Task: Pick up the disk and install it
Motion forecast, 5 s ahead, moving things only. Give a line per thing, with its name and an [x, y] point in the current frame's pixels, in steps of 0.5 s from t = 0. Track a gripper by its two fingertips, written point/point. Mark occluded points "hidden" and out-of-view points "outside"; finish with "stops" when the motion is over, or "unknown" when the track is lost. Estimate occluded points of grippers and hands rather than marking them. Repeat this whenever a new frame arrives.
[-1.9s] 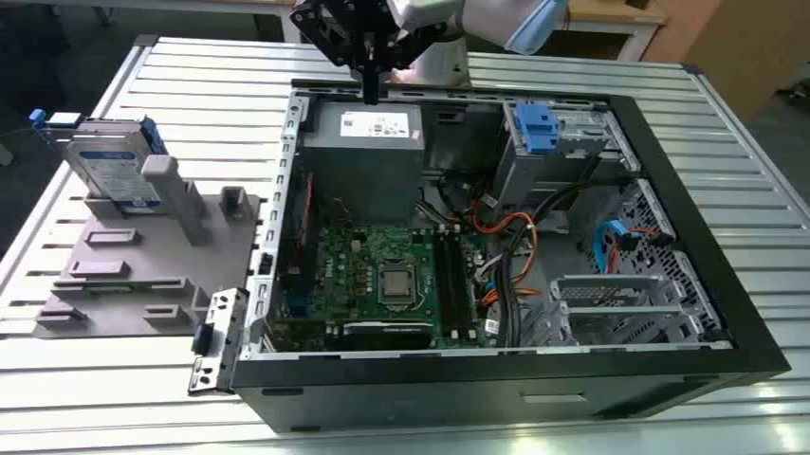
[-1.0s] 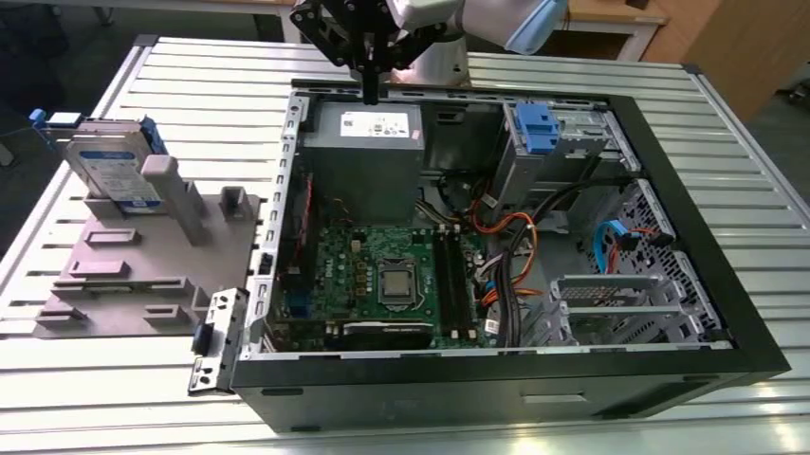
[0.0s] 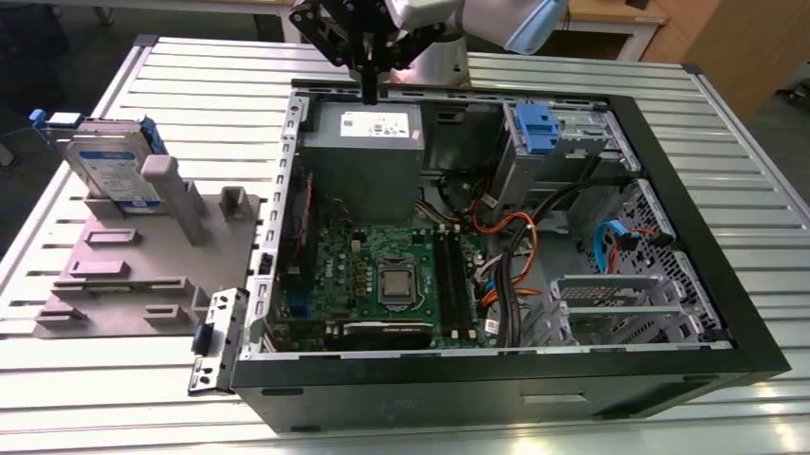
gripper: [376, 102]/[375, 102] [372, 101]/[372, 101] [367, 100]/[366, 100] [360, 100]/[359, 100] [353, 99]/[352, 99] [347, 99]/[347, 99] [341, 100]/[341, 100] [336, 100]/[335, 100] [332, 100]/[331, 100] stops

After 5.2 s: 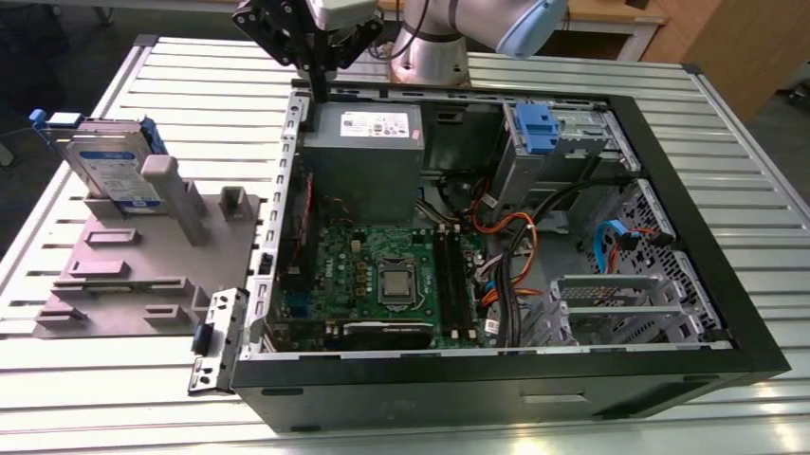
gripper: [328, 99]/[328, 99] [327, 100]/[326, 99] [322, 99]/[322, 99] [317, 99]/[316, 99] [313, 100]/[312, 99] [308, 100]/[308, 100] [303, 100]/[303, 100] [298, 100]/[297, 100] [292, 100]/[291, 100] [285, 100]/[284, 100] [278, 100]/[277, 99]

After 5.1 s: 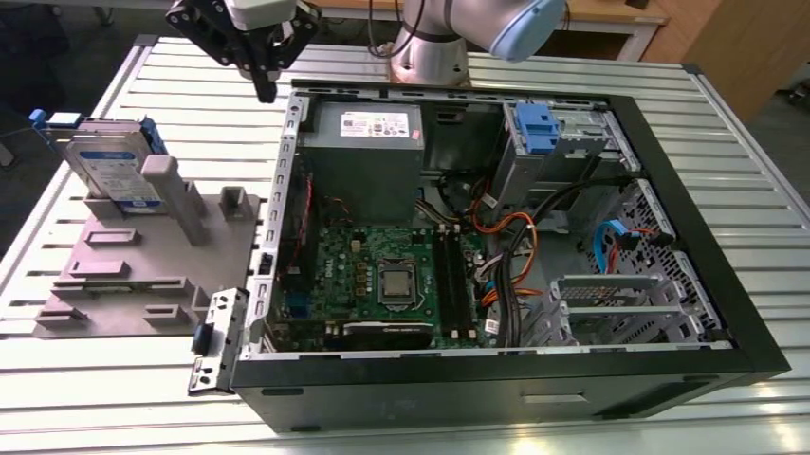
gripper: [276, 100]/[276, 99] [269, 99]/[269, 99] [262, 99]/[262, 99] [255, 99]/[255, 99] [252, 99]/[251, 99] [248, 99]/[248, 99] [245, 99]/[244, 99] [243, 99]/[242, 99] [240, 99]/[240, 99] stops

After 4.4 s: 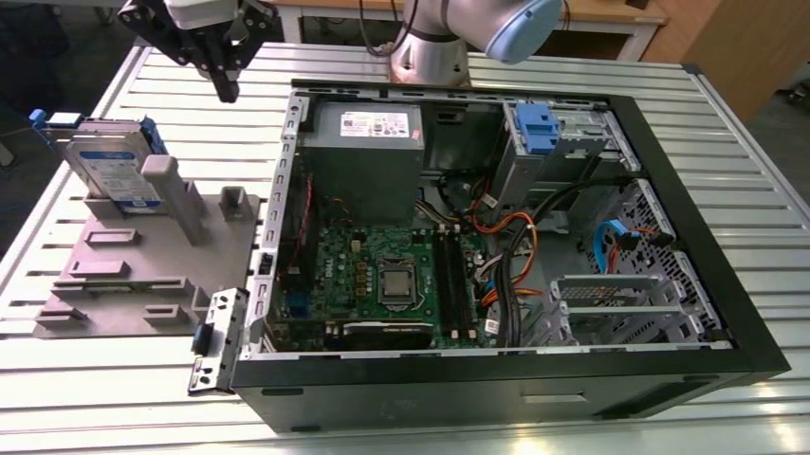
gripper: [238, 99]/[238, 99] [235, 99]/[235, 99] [232, 99]/[232, 99] [229, 98]/[228, 98] [226, 98]/[225, 98] [222, 98]/[221, 98] [219, 98]/[218, 98] [216, 98]/[215, 98] [212, 98]/[212, 98] [207, 97]/[206, 97] [197, 98]/[197, 98]

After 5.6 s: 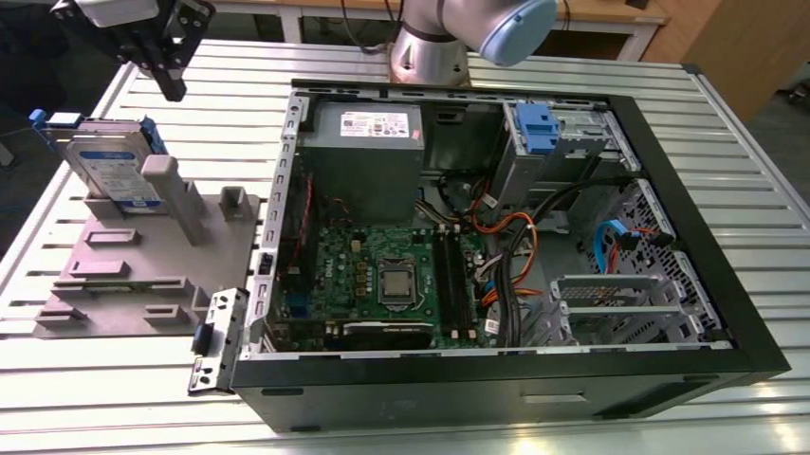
gripper: [185, 97]/[185, 97] [177, 97]/[177, 97] [170, 97]/[169, 97] [163, 97]/[162, 97] [156, 97]/[155, 97] [151, 96]/[150, 96] [146, 96]/[146, 96] [141, 96]/[141, 96] [134, 96]/[133, 96] [121, 96]/[120, 96] [108, 97]/[107, 97]

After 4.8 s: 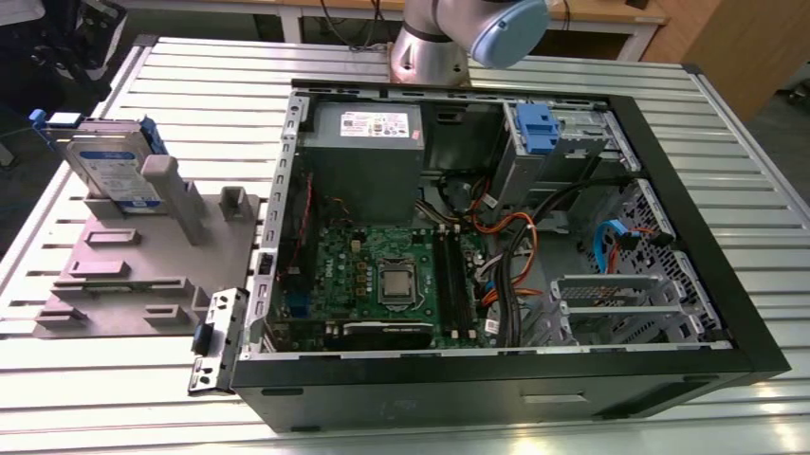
gripper: [112, 97]/[112, 97] [102, 99]/[102, 99] [98, 105]/[98, 105] [98, 111]/[97, 111] [98, 114]/[97, 114] stops

